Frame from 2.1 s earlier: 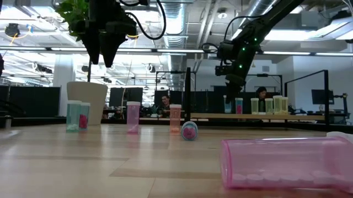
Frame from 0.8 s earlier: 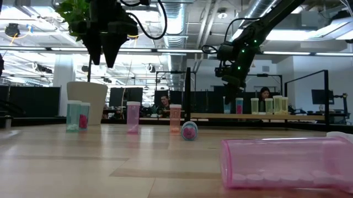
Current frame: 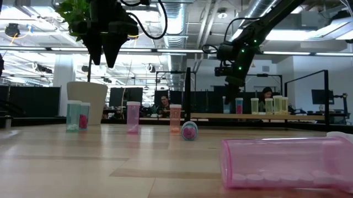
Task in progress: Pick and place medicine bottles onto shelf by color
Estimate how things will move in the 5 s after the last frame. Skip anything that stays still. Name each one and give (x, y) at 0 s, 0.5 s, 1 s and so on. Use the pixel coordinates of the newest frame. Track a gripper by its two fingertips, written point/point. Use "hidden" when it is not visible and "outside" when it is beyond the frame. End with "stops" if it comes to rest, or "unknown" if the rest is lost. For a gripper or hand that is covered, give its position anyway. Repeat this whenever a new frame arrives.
robot's left gripper: (98, 65)/(110, 68) (98, 65)/(110, 68) (98, 65)/(111, 68) (99, 65)/(111, 68) (102, 66)/(115, 68) (103, 66)/(117, 68) stops
robot's right gripper: (225, 104)/(226, 103) (224, 103)/(224, 103) (224, 103)/(224, 103) (224, 103)/(223, 102) (224, 103)/(223, 102) (222, 102)/(222, 102) (220, 106)/(219, 105) (220, 106)/(219, 105) (221, 107)/(221, 106) (227, 91)/(227, 91) (232, 69)/(232, 72)

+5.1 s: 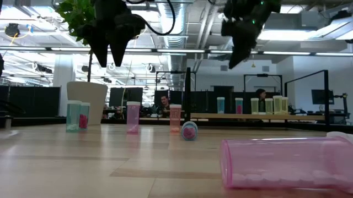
orange pill bottle: (175, 118) (175, 118) (175, 118) (175, 118) (175, 118) (180, 119) (186, 120) (196, 124) (201, 126) (200, 126) (192, 125)
robot's left gripper: (104, 67)/(116, 66) (93, 58)/(100, 56) (74, 22)/(74, 5) outside outside outside outside outside outside outside outside
robot's right gripper: (228, 63)/(228, 67) (194, 54)/(192, 61) (181, 55)/(180, 62) (185, 64)/(184, 69) (181, 71)/(180, 77) (174, 92)/(175, 95) (175, 101)/(176, 103) (174, 104)/(176, 106) (215, 116)/(201, 113) (207, 118)/(195, 114) (201, 131)/(191, 127)

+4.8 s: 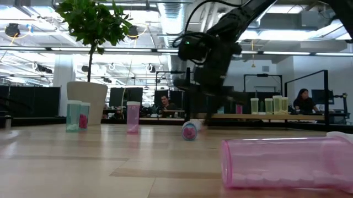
robot's right gripper: (202, 126)/(192, 123) (198, 131)/(191, 128) (190, 75)/(186, 74) outside/(179, 4) outside outside outside outside outside outside outside

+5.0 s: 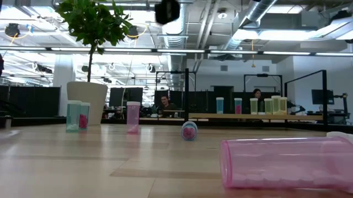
orange pill bottle: hidden hidden hidden hidden hidden hidden hidden hidden (222, 5) (243, 58) (243, 88)
robot's left gripper: outside outside outside outside outside outside outside outside (206, 1)/outside (203, 17)/outside (200, 25)/(206, 8)
robot's right gripper: outside outside outside outside outside outside outside outside outside/(225, 3) (238, 54)/(239, 57) (238, 84)/(241, 85)

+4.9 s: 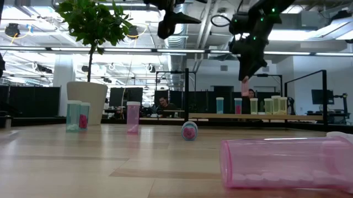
orange pill bottle: (245, 86) (237, 97) (235, 105) stops
robot's left gripper: (200, 23)/(206, 6) (199, 27)/(205, 11) (199, 27)/(205, 11) (199, 28)/(205, 12) (198, 28)/(205, 12) (193, 34)/(201, 18) (177, 40)/(185, 23) (131, 57)/(140, 50) (127, 39)/(139, 30) (128, 76)/(143, 76) (117, 100)/(134, 103)
robot's right gripper: (239, 81)/(242, 83) (232, 91)/(235, 92) (233, 102)/(237, 103) (230, 101)/(234, 102) (230, 97)/(235, 98) (232, 71)/(237, 74) (246, 33)/(250, 41) (264, 21)/(266, 29) (266, 26)/(266, 31) (261, 27)/(261, 31) (255, 31)/(256, 34)

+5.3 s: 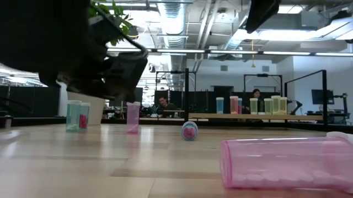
robot's left gripper: (114, 100)/(131, 102) (112, 117)/(128, 118) (108, 128)/(125, 127) (115, 124)/(129, 127) (100, 121)/(113, 124) (84, 120)/(96, 124) (80, 120)/(92, 125) (78, 119)/(90, 125) (75, 120)/(87, 126) stops
robot's right gripper: (246, 32)/(248, 35) (239, 34)/(244, 38) (212, 23)/(215, 30) (191, 57)/(192, 60) (152, 71)/(153, 73) (140, 69)/(145, 75) (131, 88)/(138, 94) (125, 96)/(133, 101) (125, 109)/(134, 113) (128, 111)/(134, 113) (136, 92)/(140, 95)

